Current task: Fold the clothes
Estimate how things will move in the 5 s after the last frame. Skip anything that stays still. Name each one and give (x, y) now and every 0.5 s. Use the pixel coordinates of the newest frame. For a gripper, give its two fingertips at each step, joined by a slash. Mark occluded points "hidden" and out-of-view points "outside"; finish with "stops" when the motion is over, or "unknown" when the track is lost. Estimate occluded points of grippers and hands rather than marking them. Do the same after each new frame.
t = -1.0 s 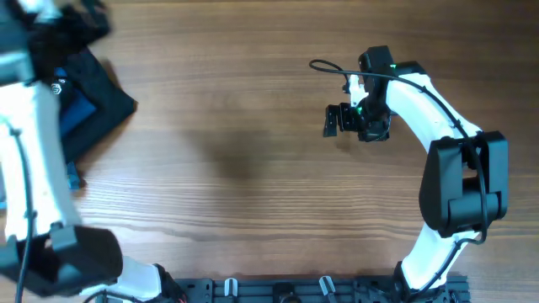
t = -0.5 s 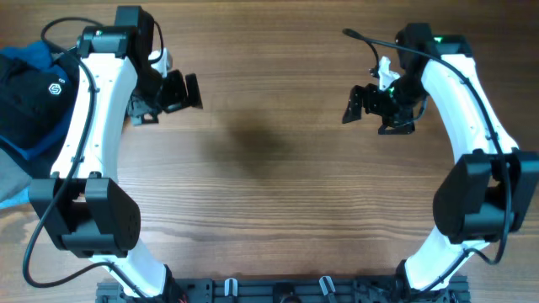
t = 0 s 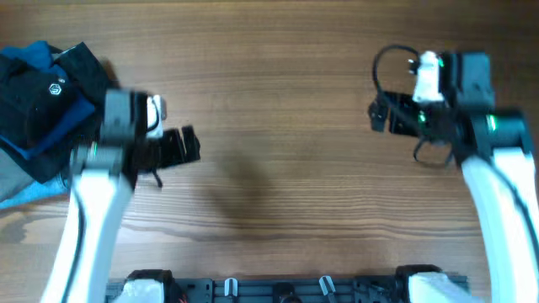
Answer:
robot's left gripper: (156, 154)/(197, 147) (139, 164)/(186, 163) (144, 184)/(189, 182) (146, 190)/(190, 187) (146, 190)/(190, 187) (146, 190)/(190, 187) (146, 190)/(190, 187) (146, 190)/(190, 187) (145, 192)/(189, 189) (142, 163)/(185, 163) (139, 162)/(182, 160)
robot's right gripper: (376, 108)/(420, 114) (388, 134)/(434, 141) (380, 136)/(424, 144) (394, 153)/(440, 156) (387, 154)/(431, 153) (380, 157)/(425, 153) stops

